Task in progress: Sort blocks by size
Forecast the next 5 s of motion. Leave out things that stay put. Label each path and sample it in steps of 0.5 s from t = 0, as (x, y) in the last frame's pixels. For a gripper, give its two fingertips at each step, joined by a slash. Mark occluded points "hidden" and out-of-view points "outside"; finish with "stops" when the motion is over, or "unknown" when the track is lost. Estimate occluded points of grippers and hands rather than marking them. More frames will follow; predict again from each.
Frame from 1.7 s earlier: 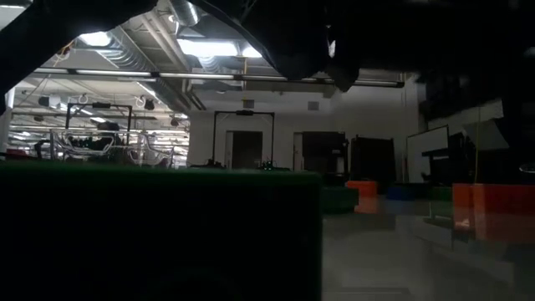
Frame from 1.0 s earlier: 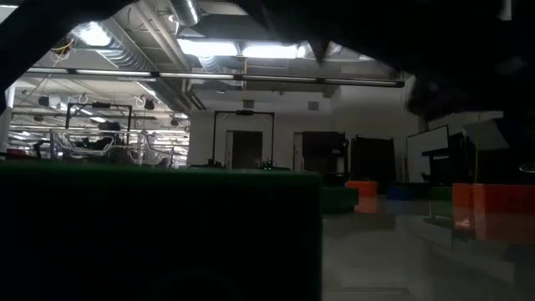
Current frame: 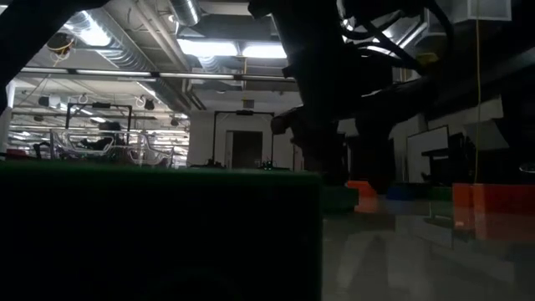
green block: (333, 199) (333, 199) (333, 199) (334, 199) (360, 193) (397, 183) hidden hidden hidden hidden hidden
robot's left gripper: (343, 180)/(374, 185) (301, 159)/(322, 167) (307, 172)/(339, 174) (305, 194)/(340, 197) (316, 195)/(331, 197) (436, 152)/(457, 140) outside outside outside (442, 123)/(471, 74) (364, 171)/(381, 153)

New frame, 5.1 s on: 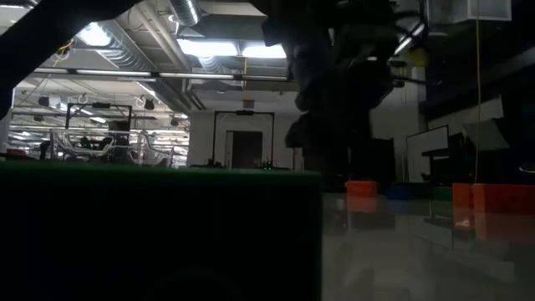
robot's left gripper: (347, 177)/(363, 164) (300, 152)/(314, 150) (201, 132)/(204, 137) (149, 114)/(143, 117) (91, 150)/(90, 170) (63, 181)/(50, 207) (72, 199)/(43, 221) (94, 180)/(82, 189) (171, 91)/(169, 95) (136, 94)/(142, 99) (130, 132)/(142, 141)
robot's right gripper: outside outside outside outside outside outside outside outside outside (477, 9)/(466, 26) (415, 75)/(415, 80)

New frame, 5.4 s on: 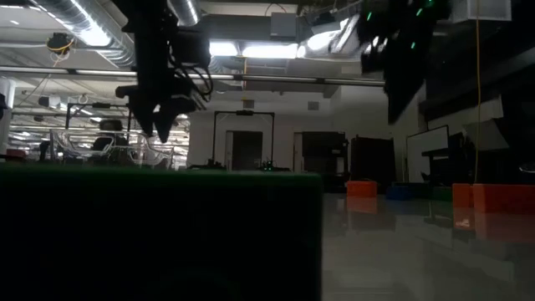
green block: (413, 191) (413, 191) (413, 191) (413, 191) (413, 191) (413, 191) (412, 191) (412, 191) (410, 190) (410, 173) (421, 123)
robot's left gripper: (151, 136)/(163, 142) (167, 134)/(179, 139) (170, 133)/(181, 138) (173, 133)/(185, 137) (178, 132)/(190, 136) (182, 131)/(194, 134) (184, 130)/(196, 133) (188, 128)/(199, 130) (191, 125)/(201, 127) (211, 131)/(223, 130) (240, 120)/(252, 112)
robot's right gripper: (395, 119)/(393, 122) (412, 167)/(412, 167) (409, 175)/(409, 175) (408, 178)/(408, 177) (406, 178)/(406, 177) (408, 183)/(407, 179) (402, 185)/(402, 181) (401, 183)/(401, 182) (401, 181)/(401, 181) (403, 171)/(403, 171) (414, 123)/(414, 123)

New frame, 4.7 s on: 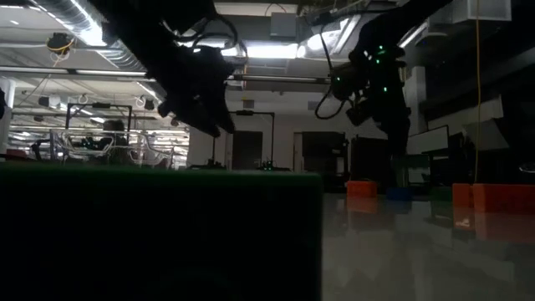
green block: (410, 162) (432, 89) hidden hidden hidden hidden hidden hidden hidden hidden hidden
robot's left gripper: (220, 136)/(233, 133) (250, 104)/(262, 95) (261, 101)/(272, 89) (243, 99)/(243, 90) (115, 145)/(128, 133) (62, 156)/(86, 155) (71, 180)/(98, 183) (62, 190)/(85, 196) (165, 180)/(178, 173) (261, 26)/outside outside
robot's right gripper: (404, 156)/(404, 156) (429, 96)/(429, 96) outside outside outside outside outside outside outside outside outside

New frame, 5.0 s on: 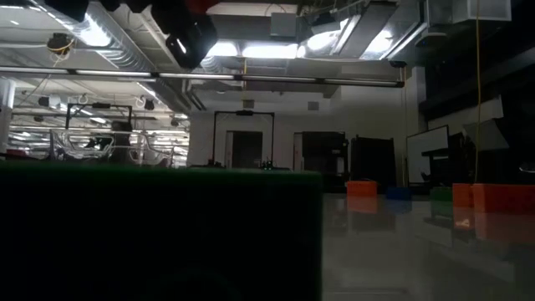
red-orange block: (203, 2) (201, 3) (198, 5) (195, 5) (192, 3) (189, 4) (318, 8) (520, 18) hidden hidden hidden
robot's left gripper: outside outside outside outside outside outside (229, 32)/outside (218, 107)/(207, 75) (173, 134)/(161, 111) (64, 148)/(55, 140) (47, 158)/(41, 159)

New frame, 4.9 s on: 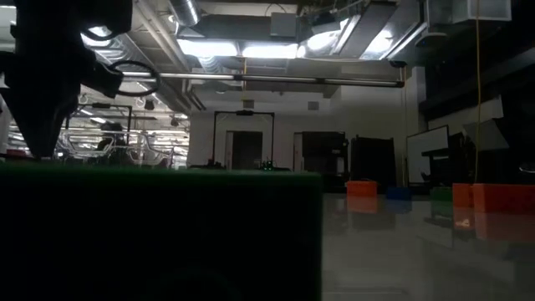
robot's left gripper: (49, 156)/(42, 157) (35, 167)/(26, 170) (17, 195)/(8, 200) (92, 172)/(87, 169) (191, 96)/(193, 96) (146, 111)/(153, 116) (121, 130)/(129, 136) (120, 133)/(131, 141) (129, 136)/(140, 142) (129, 136)/(140, 142) (136, 137)/(147, 142)
robot's right gripper: outside outside outside outside outside (482, 4)/(467, 32) (325, 97)/(342, 107) (299, 131)/(320, 137) (269, 157)/(294, 164) (271, 190)/(298, 195) (278, 191)/(290, 192)

